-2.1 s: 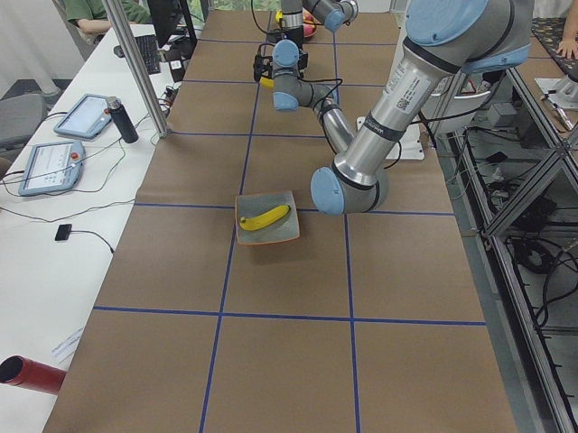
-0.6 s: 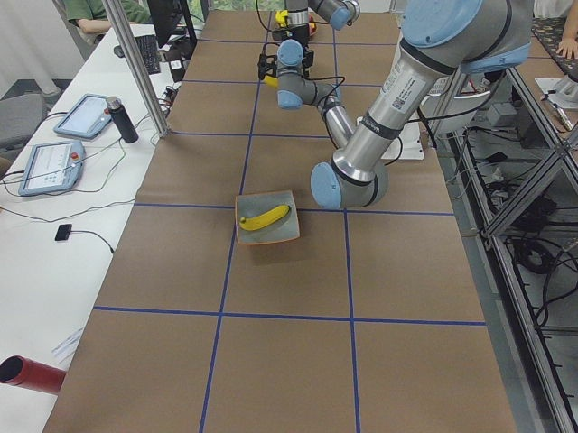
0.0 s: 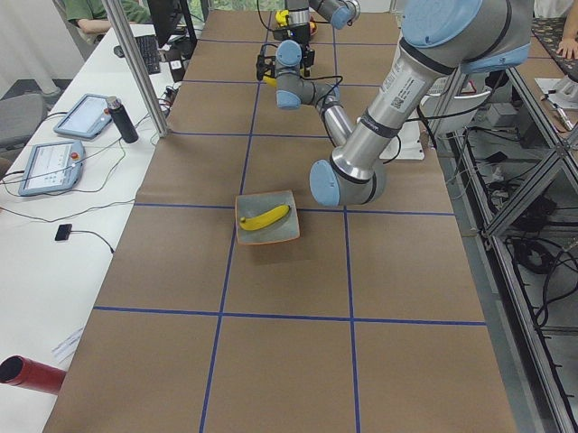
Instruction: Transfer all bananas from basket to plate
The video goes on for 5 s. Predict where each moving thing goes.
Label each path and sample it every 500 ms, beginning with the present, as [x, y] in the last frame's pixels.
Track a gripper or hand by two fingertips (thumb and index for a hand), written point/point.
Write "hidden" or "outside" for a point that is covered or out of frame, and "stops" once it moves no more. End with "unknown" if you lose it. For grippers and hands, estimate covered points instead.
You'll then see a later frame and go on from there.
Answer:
yellow banana: [284, 79] [285, 80] [285, 82] [286, 83] [284, 90] [274, 116] [261, 151] [251, 176] [247, 190] [252, 198] [256, 205]
human hand: [556, 52]/[562, 58] [556, 52]/[562, 58] [555, 52]/[561, 58] [555, 52]/[561, 59] [545, 29]/[553, 33] outside outside outside outside outside outside
robot's left gripper: [280, 93]/[281, 73] [281, 92]/[282, 76] [281, 92]/[281, 83] [281, 93]/[281, 84] [279, 99]/[279, 90] [269, 122]/[269, 113] [252, 161]/[252, 151] [248, 191]/[247, 181] [241, 208]/[241, 198] [243, 212]/[242, 201] [246, 218]/[246, 195]
robot's right gripper: [307, 77]/[301, 75] [307, 77]/[301, 75] [307, 77]/[301, 76] [309, 75]/[299, 72] [307, 68]/[296, 65] [296, 55]/[288, 52] [288, 53]/[283, 48] stops

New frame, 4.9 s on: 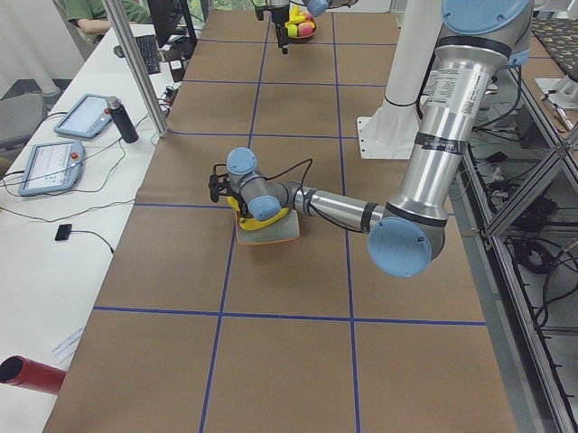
robot's left gripper: [245, 216]/[244, 197] [244, 216]/[245, 192] [230, 214]/[231, 188] [230, 227]/[231, 199] stops
robot's right gripper: [285, 54]/[281, 49] [281, 50]/[278, 44] [277, 42]/[276, 36] [270, 25]/[269, 18] [272, 11]/[273, 3] [288, 12]/[288, 4] [292, 15]/[292, 7] [294, 19]/[294, 10] [292, 20]/[292, 13] [295, 22]/[296, 14] [298, 23]/[298, 17]

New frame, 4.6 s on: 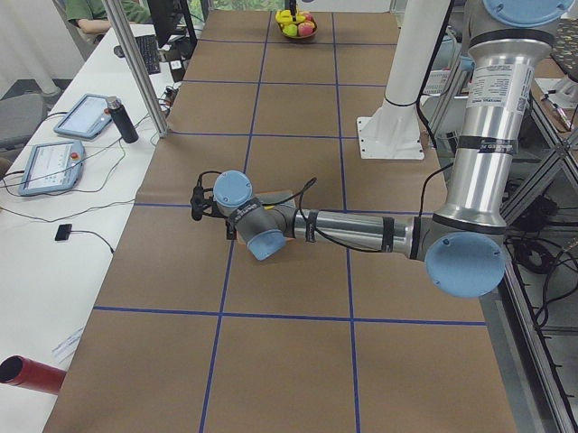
bright yellow banana: [292, 19] [291, 19] [289, 19] [288, 18] hidden hidden hidden hidden [250, 60] [259, 73] [268, 87]
robot's left gripper: [231, 230]/[233, 202] [231, 229]/[233, 201] [232, 229]/[234, 201] [231, 227]/[234, 199] [231, 225]/[234, 198] [232, 226]/[234, 199] [235, 225]/[237, 197] [235, 214]/[238, 187] [230, 177]/[234, 152] [246, 131]/[246, 109] [256, 117]/[256, 95]
robot's right gripper: [295, 22]/[296, 14] [298, 23]/[298, 17] [299, 24]/[300, 18] [300, 24]/[300, 20] [301, 22]/[300, 19] [292, 3]/outside [268, 4]/[267, 1] [257, 41]/[256, 38] [269, 73]/[268, 69] [281, 91]/[280, 86] [290, 99]/[288, 94]

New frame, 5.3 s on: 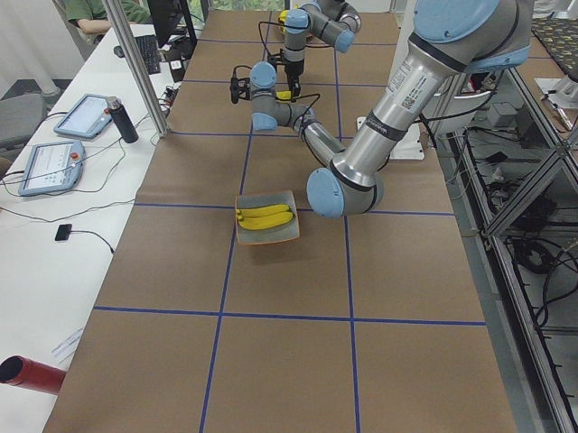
bright yellow banana: [274, 95] [275, 96] [275, 92] [276, 90] [276, 88] [276, 86] [276, 86] [276, 86] [277, 86] [278, 87] [273, 112]
robot's left gripper: [256, 114]/[256, 92] [256, 113]/[256, 91] [257, 106]/[256, 84] [257, 105]/[256, 83] [258, 103]/[257, 81] [259, 101]/[258, 78] [265, 98]/[264, 76] [268, 94]/[268, 80] [269, 94]/[268, 84] [271, 95]/[271, 85] [266, 111]/[266, 101]
robot's right gripper: [293, 102]/[291, 97] [293, 104]/[290, 100] [293, 103]/[290, 100] [291, 96]/[288, 94] [291, 93]/[288, 93] [292, 93]/[289, 93] [292, 93]/[289, 93] [293, 92]/[290, 92] [292, 91]/[289, 91] [292, 86]/[287, 87] [282, 74]/[280, 74]

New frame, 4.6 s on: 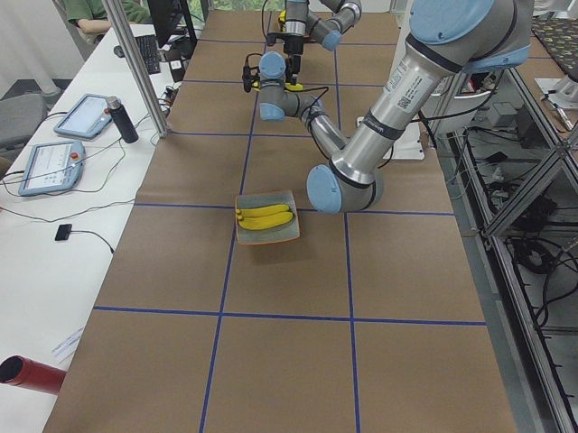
bright yellow banana: [278, 87] [272, 117] [266, 146] [260, 167] [253, 185] [247, 202] [248, 211] [250, 219] [254, 221] [260, 218] [266, 215]
robot's left gripper: [271, 95]/[271, 86] [263, 115]/[264, 105] [255, 144]/[257, 134] [260, 176]/[258, 165] [256, 188]/[251, 178] [243, 211]/[238, 201] [240, 228]/[234, 219] [242, 230]/[236, 220] [251, 230]/[245, 220] [261, 226]/[256, 216] [264, 225]/[258, 215]
robot's right gripper: [292, 85]/[287, 86] [280, 72]/[279, 72] [275, 70]/[275, 69] [273, 72]/[273, 71] [271, 74]/[272, 72] stops

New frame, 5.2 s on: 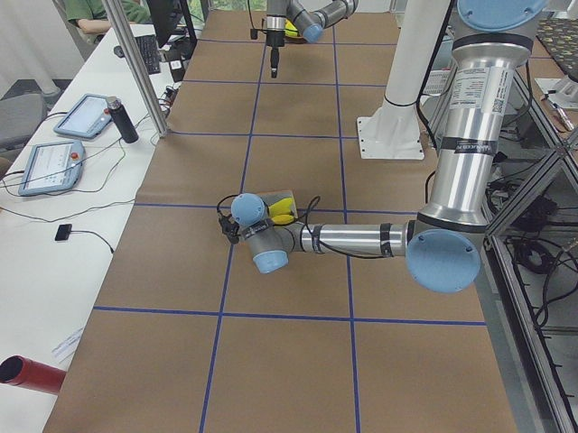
bright yellow banana: [268, 214] [269, 219] [270, 225] [270, 229] stops
robot's left gripper: [264, 224]/[258, 215] [263, 224]/[258, 214] [266, 230]/[254, 208] [266, 229]/[254, 207] [245, 218]/[232, 194] [211, 198]/[199, 172] [186, 210]/[180, 181] [178, 227]/[179, 200] [180, 233]/[183, 206] stops
robot's right gripper: [274, 78]/[274, 76] [274, 78]/[274, 76] [274, 78]/[275, 75] [274, 78]/[274, 75] [271, 69]/[273, 66] [267, 51]/[267, 47] [269, 31]/[266, 24] [276, 13]/[269, 5] [288, 7]/outside [296, 9]/[287, 2] [298, 12]/[290, 5]

